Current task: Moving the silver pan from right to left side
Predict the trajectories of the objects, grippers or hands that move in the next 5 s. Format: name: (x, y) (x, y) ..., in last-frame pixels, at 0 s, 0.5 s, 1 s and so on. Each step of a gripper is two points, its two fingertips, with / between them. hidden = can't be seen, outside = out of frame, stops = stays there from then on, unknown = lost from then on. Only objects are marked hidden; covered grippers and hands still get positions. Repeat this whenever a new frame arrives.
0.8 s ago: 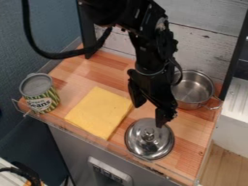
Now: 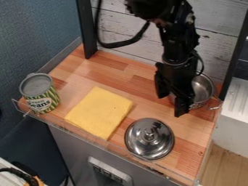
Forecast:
silver pan: (191, 90) (193, 86) (187, 87) (176, 82) (165, 77) (154, 72) (134, 70) (110, 69) (95, 69) (94, 69) (97, 70)
black robot gripper: (162, 97)/(178, 116) (174, 93)/(189, 110) (178, 96)/(190, 115) (174, 90)/(183, 104) (170, 85)/(177, 93) (166, 79)/(170, 83) (147, 74)/(150, 78) (123, 70)/(127, 74) (108, 69)/(112, 73) (108, 71)/(113, 75) (106, 70)/(120, 75)

